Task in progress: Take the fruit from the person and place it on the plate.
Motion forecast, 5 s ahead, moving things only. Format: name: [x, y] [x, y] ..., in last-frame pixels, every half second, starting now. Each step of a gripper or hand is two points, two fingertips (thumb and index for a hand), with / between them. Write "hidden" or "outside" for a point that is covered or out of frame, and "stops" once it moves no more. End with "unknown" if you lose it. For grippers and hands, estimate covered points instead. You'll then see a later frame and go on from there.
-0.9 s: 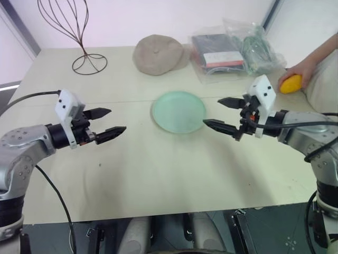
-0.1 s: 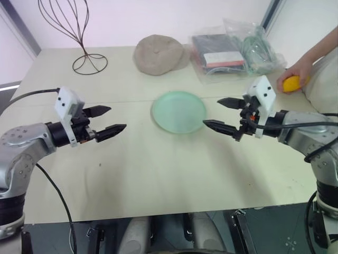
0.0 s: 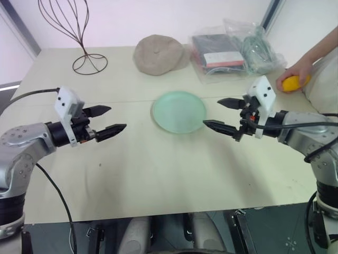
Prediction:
yellow mango: [295, 83] [281, 74] [148, 43] [143, 50] [141, 52] [140, 54] [140, 59] [149, 70] [163, 92] [167, 99] [171, 105]
left gripper: [111, 108]/[127, 125] [111, 107]/[127, 124] [111, 106]/[127, 122] [114, 78]/[132, 84] [125, 68]/[140, 68] [134, 62]/[149, 60] [144, 66]/[153, 67] [151, 76]/[159, 81] [162, 92]/[168, 100] [164, 86]/[173, 97] [167, 79]/[177, 93]
right gripper: [217, 102]/[203, 121] [217, 103]/[203, 122] [218, 98]/[202, 118] [212, 88]/[195, 108] [211, 86]/[194, 105] [212, 85]/[194, 104] [214, 86]/[196, 105] [214, 88]/[197, 108] [216, 91]/[198, 110] [218, 91]/[199, 110] [220, 91]/[200, 110]
person's hand: [301, 86]/[278, 89] [273, 67]/[262, 73] [140, 43]/[132, 35] [132, 46]/[128, 40] [129, 43]/[127, 42] [128, 44]/[126, 43] [141, 50]/[138, 46] [216, 62]/[211, 54] [282, 91]/[276, 84] stops

